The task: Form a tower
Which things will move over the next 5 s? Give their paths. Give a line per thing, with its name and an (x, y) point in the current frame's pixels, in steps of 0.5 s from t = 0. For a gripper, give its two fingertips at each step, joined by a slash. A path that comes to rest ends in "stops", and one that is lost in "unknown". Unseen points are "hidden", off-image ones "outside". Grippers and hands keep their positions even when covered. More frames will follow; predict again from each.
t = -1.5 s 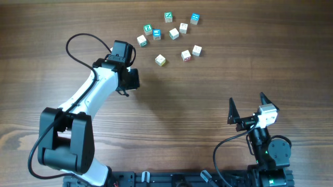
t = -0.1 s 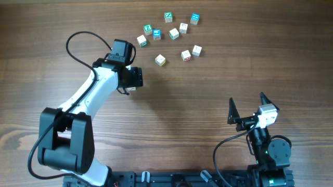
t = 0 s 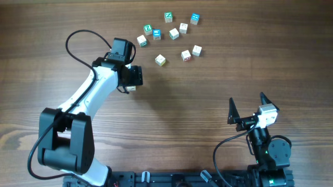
robot's left gripper: (121, 81)/(138, 79) (122, 79)/(137, 79) (123, 79)/(137, 79) (123, 79)/(138, 79) (122, 77)/(137, 77) (124, 79)/(133, 78) stops

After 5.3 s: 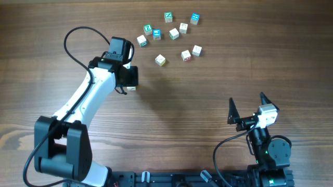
robot's left gripper: (124, 79)/(132, 79) (125, 79)/(132, 79) (119, 79)/(136, 79) (106, 70)/(129, 60) (65, 88)/(82, 69) (64, 88)/(81, 69) (64, 88)/(81, 69) (55, 63)/(70, 43) outside (99, 44)/(118, 35) (107, 52)/(118, 47)

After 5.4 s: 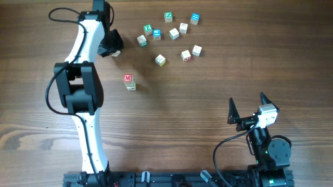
red I letter block: (116, 51) (116, 52) (115, 52) (114, 51) (109, 55) (125, 68) (123, 70) (125, 73) (126, 75) stops
robot's left gripper: (110, 54)/(120, 49) (111, 53)/(119, 49) (111, 53)/(119, 50) (113, 52)/(117, 50) (100, 45)/(107, 43) (120, 66)/(128, 65) (119, 68)/(126, 68) (121, 72)/(128, 72) (123, 75)/(130, 74) (123, 75)/(131, 75) (121, 77)/(133, 76)

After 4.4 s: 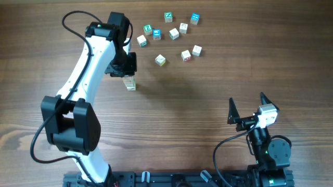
robot's left gripper: (123, 75)/(131, 75) (121, 77)/(133, 76) (122, 78)/(131, 77) (119, 78)/(134, 77) (123, 52)/(139, 51) (140, 37)/(143, 36) (159, 58)/(171, 54) (156, 58)/(166, 56) (155, 62)/(164, 60) stops

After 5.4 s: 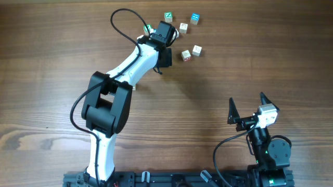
white block with yellow side: hidden hidden (91, 69) (87, 67) (87, 67) (87, 68) (85, 68) stops
robot's left gripper: (156, 61)/(163, 61) (125, 44)/(131, 43) (77, 62)/(86, 59) (72, 70)/(87, 61) (77, 68)/(86, 60) (82, 69)/(89, 64) (81, 69)/(90, 64) (78, 72)/(87, 68) (73, 67)/(82, 64) (75, 67)/(86, 63) (77, 69)/(87, 65)

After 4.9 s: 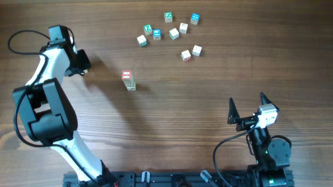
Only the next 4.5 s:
white block with yellow side: (83, 70) (83, 70) (83, 70) (80, 66) (78, 62) hidden hidden (84, 35) (83, 34) hidden
robot's left gripper: (77, 69)/(87, 65) (77, 71)/(85, 67) (78, 70)/(84, 68) (69, 59)/(76, 56) (70, 45)/(79, 42) (94, 57)/(103, 55) (65, 28)/(71, 25) (70, 25)/(81, 18) (67, 25)/(81, 14) (77, 38)/(86, 30)

